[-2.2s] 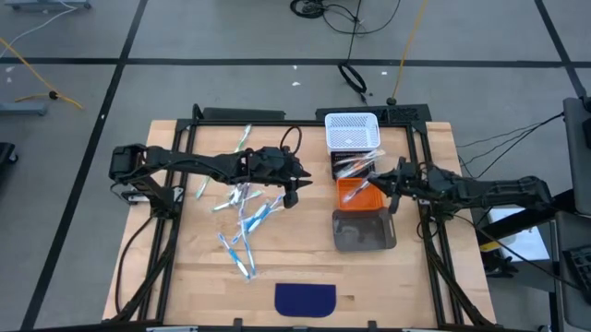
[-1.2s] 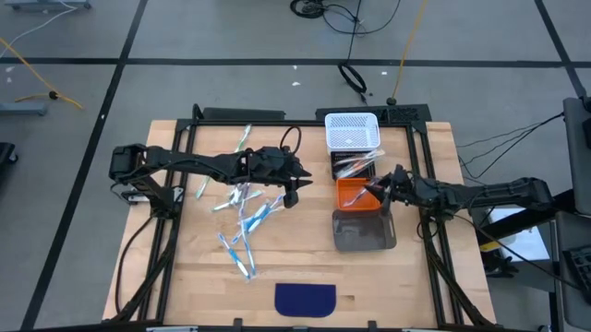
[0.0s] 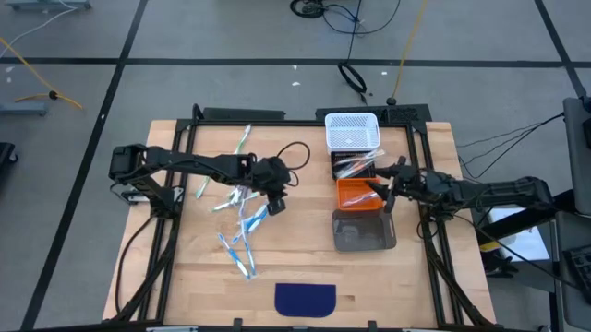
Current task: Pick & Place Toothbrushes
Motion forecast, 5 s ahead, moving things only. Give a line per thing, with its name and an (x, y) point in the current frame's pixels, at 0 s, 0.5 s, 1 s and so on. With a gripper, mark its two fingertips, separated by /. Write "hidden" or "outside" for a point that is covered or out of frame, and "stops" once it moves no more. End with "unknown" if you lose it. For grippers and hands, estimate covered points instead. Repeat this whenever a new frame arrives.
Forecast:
wrapped blue toothbrush: (264, 214) (264, 214) (264, 214) (270, 209) (293, 195) (316, 189) (320, 188) (325, 178) (337, 154) (346, 134) (351, 126)
robot's left gripper: (285, 190)/(287, 196) (278, 195)/(280, 200) (277, 199)/(280, 204) (284, 196)/(284, 196) (313, 184)/(313, 184) (325, 182)/(325, 182) (326, 183)/(326, 183) (325, 183)/(325, 186) (311, 173)/(312, 182) stops
robot's right gripper: (366, 181)/(369, 171) (362, 183)/(365, 172) (362, 182)/(365, 172) (361, 184)/(364, 174) (352, 188)/(353, 178) (337, 187)/(338, 176) (326, 183)/(327, 177) (326, 183)/(326, 182) (332, 156)/(332, 156) (355, 119)/(355, 119) (364, 111)/(364, 110)

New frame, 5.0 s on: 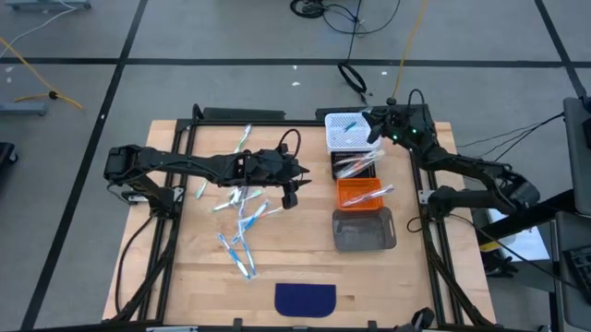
wrapped blue toothbrush: (352, 125) (348, 128) (355, 131) (358, 137) stops
robot's left gripper: (309, 171)/(311, 180) (309, 171)/(311, 180) (309, 171)/(311, 180) (309, 171)/(311, 180) (289, 170)/(292, 178) (257, 174)/(262, 180) (244, 175)/(249, 180) (251, 178)/(256, 184) (256, 182)/(256, 182) (255, 182)/(255, 183) (252, 182)/(257, 188)
robot's right gripper: (363, 111)/(364, 111) (357, 114)/(357, 114) (357, 112)/(363, 110) (367, 100)/(376, 96) (353, 120)/(359, 114) (340, 140)/(344, 132) stops

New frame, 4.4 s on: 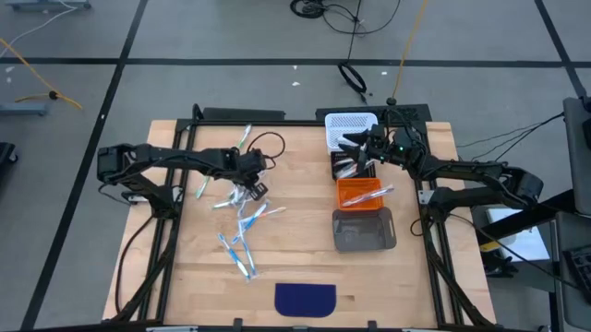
wrapped purple toothbrush: (244, 198) (245, 197) (246, 196) (246, 196) (243, 192) (258, 181) (283, 172) (302, 170) (316, 173) (326, 174) (328, 173)
robot's left gripper: (256, 180)/(256, 180) (252, 183)/(256, 188) (252, 179)/(257, 185) (247, 181)/(253, 187) (248, 185)/(250, 187) (261, 176)/(261, 176) (292, 165)/(292, 165) (303, 165)/(303, 165) (316, 168)/(316, 168) (330, 170)/(330, 170) (329, 169)/(329, 169)
robot's right gripper: (339, 143)/(343, 135) (339, 143)/(343, 135) (339, 143)/(343, 135) (339, 143)/(343, 135) (339, 144)/(343, 135) (339, 144)/(343, 136) (332, 161)/(333, 151) (333, 166)/(333, 155) (331, 168)/(331, 156) (329, 166)/(329, 161) (329, 164)/(329, 163)

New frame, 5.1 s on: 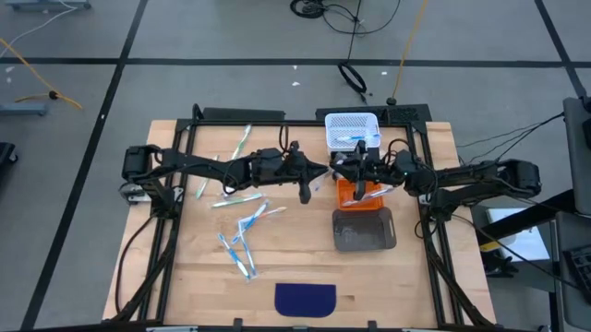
wrapped purple toothbrush: (328, 173) (348, 177) (358, 181) (358, 184) (359, 189) stops
robot's left gripper: (327, 167)/(328, 170) (315, 166)/(317, 173) (315, 166)/(317, 173) (315, 166)/(317, 173) (315, 166)/(317, 173) (315, 167)/(317, 173) (293, 174)/(295, 181) (256, 177)/(259, 183) (247, 182)/(250, 187) (244, 186)/(246, 191) (247, 188)/(247, 189)
robot's right gripper: (330, 164)/(330, 163) (349, 170)/(349, 169) (362, 173)/(362, 172) (361, 175)/(362, 174) (358, 179)/(361, 174) (363, 175)/(368, 165) (362, 181)/(364, 170) (353, 186)/(354, 175) (336, 186)/(337, 174) (329, 188)/(330, 176) (329, 189)/(330, 177)

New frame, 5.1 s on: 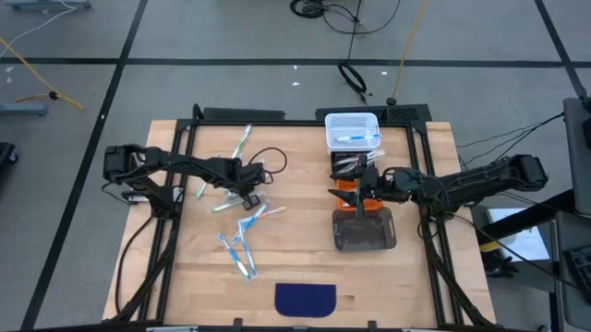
wrapped purple toothbrush: (247, 186) (278, 179) (302, 172) (307, 174) (312, 176) (316, 177) (321, 176) (343, 173) (357, 177) (359, 179) (358, 183)
robot's left gripper: (250, 188)/(250, 188) (279, 181)/(279, 181) (303, 175)/(303, 175) (312, 176)/(312, 176) (314, 177)/(314, 177) (317, 180)/(318, 180) (316, 175)/(316, 176) (305, 169)/(305, 171) stops
robot's right gripper: (329, 189)/(330, 177) (323, 186)/(325, 175) (323, 177)/(325, 167) (323, 174)/(326, 163) (325, 165)/(327, 157) (324, 166)/(326, 161) (325, 165)/(326, 164) (342, 168)/(342, 167) (356, 170)/(357, 170) (359, 173)/(360, 172) (360, 176)/(361, 175)

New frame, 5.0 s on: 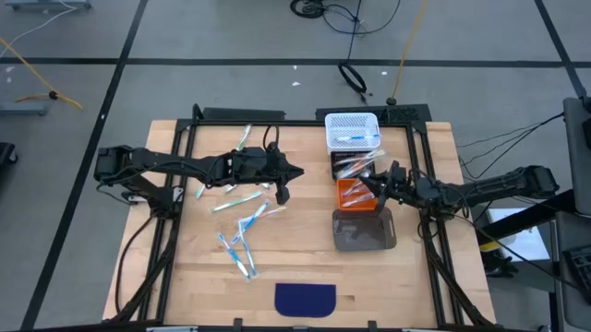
wrapped purple toothbrush: (358, 183) (362, 188) (365, 194) stops
robot's left gripper: (304, 171)/(304, 173) (304, 171)/(304, 173) (303, 171)/(304, 173) (283, 178)/(283, 179) (260, 172)/(260, 175) (259, 167)/(257, 177) (256, 175)/(254, 184) (254, 180)/(253, 184) (256, 179)/(256, 179) (259, 181)/(259, 181) (263, 177)/(260, 185)
robot's right gripper: (360, 176)/(361, 175) (360, 178)/(364, 169) (367, 172)/(372, 162) (364, 183)/(366, 172) (356, 184)/(358, 172) (341, 183)/(343, 171) (335, 186)/(337, 174) stops

